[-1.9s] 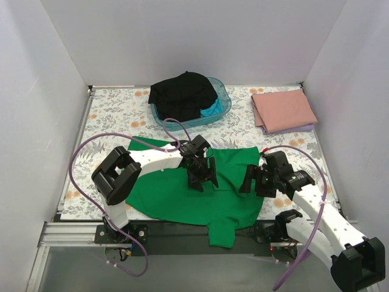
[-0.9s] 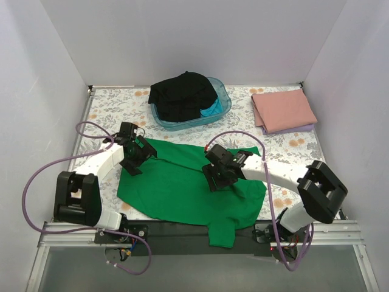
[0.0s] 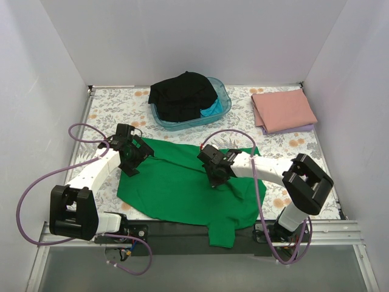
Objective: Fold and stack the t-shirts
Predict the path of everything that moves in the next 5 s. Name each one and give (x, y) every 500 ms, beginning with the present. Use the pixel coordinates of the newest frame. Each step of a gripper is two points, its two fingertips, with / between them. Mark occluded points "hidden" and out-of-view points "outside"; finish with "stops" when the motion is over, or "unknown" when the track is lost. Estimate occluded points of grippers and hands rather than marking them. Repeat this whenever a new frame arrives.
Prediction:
green t-shirt: (194, 186) (194, 186) (194, 186) (195, 184) (195, 175) (196, 165) (196, 164) (194, 162) stops
robot's left gripper: (138, 171)/(152, 156) (138, 172)/(152, 156) (142, 162)/(156, 147) (146, 152)/(158, 137) (146, 144)/(156, 129) (140, 143)/(150, 127) (124, 178)/(134, 159) (126, 188)/(136, 169) stops
robot's right gripper: (214, 184)/(214, 184) (209, 186)/(209, 186) (205, 171)/(224, 169) (232, 156)/(249, 159) (226, 131)/(241, 133) (229, 124)/(245, 124) (228, 194)/(246, 192) (233, 207)/(234, 207) (203, 200)/(215, 195) (216, 202)/(228, 198) (207, 197)/(214, 195)

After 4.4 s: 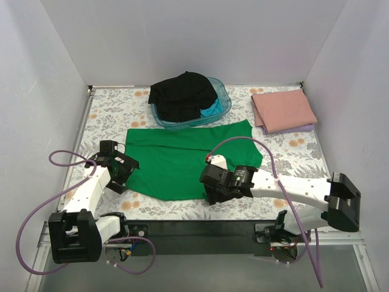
robot's left gripper: (127, 188)/(137, 169) (127, 188)/(138, 169) (127, 188)/(137, 169) (127, 188)/(138, 169) (127, 188)/(138, 169) (129, 188)/(137, 168) (128, 187)/(134, 168) (117, 175)/(123, 155) (122, 187)/(127, 166) (125, 190)/(130, 169) (126, 190)/(132, 169)
robot's right gripper: (211, 200)/(224, 195) (205, 201)/(216, 198) (215, 193)/(215, 193) (252, 214)/(252, 214) (232, 194)/(254, 194) (228, 187)/(246, 188) (220, 178)/(238, 179) (240, 173)/(260, 177) (231, 194)/(250, 195) (238, 203)/(238, 203) (220, 193)/(232, 193)

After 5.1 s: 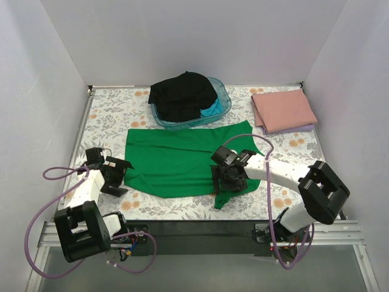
robot's left gripper: (127, 189)/(133, 168) (128, 187)/(133, 166) (128, 186)/(133, 165) (125, 187)/(130, 166) (124, 188)/(130, 166) (142, 183)/(150, 170) (141, 187)/(146, 179) (140, 185)/(144, 181) (140, 183)/(141, 182) (137, 193)/(140, 190) (136, 194)/(138, 190)
robot's right gripper: (217, 193)/(235, 191) (220, 190)/(238, 192) (247, 194)/(266, 200) (244, 187)/(264, 191) (228, 195)/(247, 192) (231, 195)/(250, 193) stops

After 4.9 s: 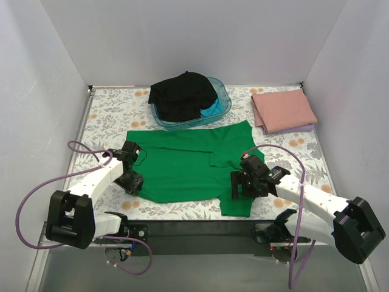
green t-shirt: (196, 165) (196, 165) (196, 165) (196, 165) (197, 165) (200, 172) (199, 170) (198, 163) stops
robot's left gripper: (136, 194)/(139, 190) (136, 194)/(136, 193) (136, 191)/(137, 190) (135, 188)/(136, 187) (135, 188)/(136, 187) (133, 189)/(134, 188) (135, 183)/(136, 182) (138, 166)/(138, 165) (134, 164)/(136, 160) (129, 162)/(140, 143) (124, 174)/(136, 155)
robot's right gripper: (233, 197)/(252, 196) (233, 197)/(252, 196) (233, 199)/(252, 195) (239, 218)/(255, 212) (247, 212)/(247, 212) (254, 222)/(254, 222) (247, 197)/(247, 197) (241, 169)/(241, 169) (243, 162)/(243, 162) (230, 148)/(245, 147) (215, 161)/(232, 161)

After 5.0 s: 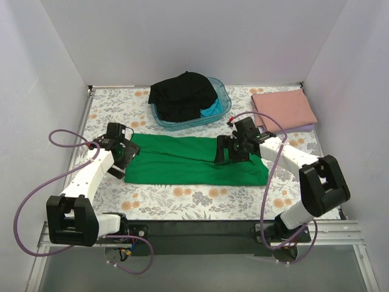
robot's left gripper: (124, 174)/(136, 155) (124, 177)/(137, 158) (130, 170)/(142, 152) (135, 175)/(147, 157) (134, 178)/(145, 160) (131, 187)/(142, 168) (138, 183)/(150, 165) (149, 190)/(161, 173) (143, 194)/(156, 175) (127, 183)/(138, 165) (131, 182)/(138, 169)
robot's right gripper: (215, 161)/(232, 161) (203, 150)/(218, 150) (207, 150)/(223, 150) (218, 151)/(235, 152) (230, 126)/(248, 127) (227, 169)/(244, 172) (226, 148)/(242, 152) (231, 141)/(248, 145) (230, 145)/(248, 146) (165, 200)/(180, 185) (148, 207)/(159, 194)

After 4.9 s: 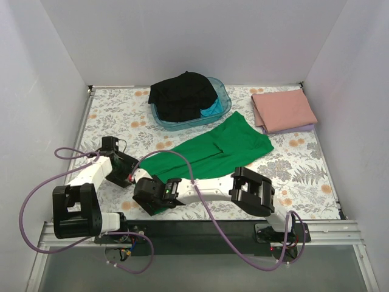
green t-shirt: (201, 162) (201, 162) (197, 164) (197, 163) (204, 159) (207, 156) (209, 154) stops
robot's left gripper: (131, 183)/(138, 168) (137, 176)/(138, 174) (130, 181)/(130, 180) (131, 176)/(131, 175) (154, 161)/(154, 160) (174, 149)/(174, 148) (185, 145)/(186, 144) (187, 147)/(203, 136) (170, 142)/(188, 129) (141, 167)/(157, 150) (149, 167)/(165, 153)
robot's right gripper: (148, 207)/(159, 195) (149, 206)/(152, 202) (148, 208)/(148, 208) (153, 204)/(153, 204) (180, 182)/(180, 182) (202, 166)/(202, 166) (216, 159)/(216, 159) (222, 160)/(232, 158) (206, 156)/(224, 150) (204, 150)/(221, 144) (201, 147)/(219, 141)

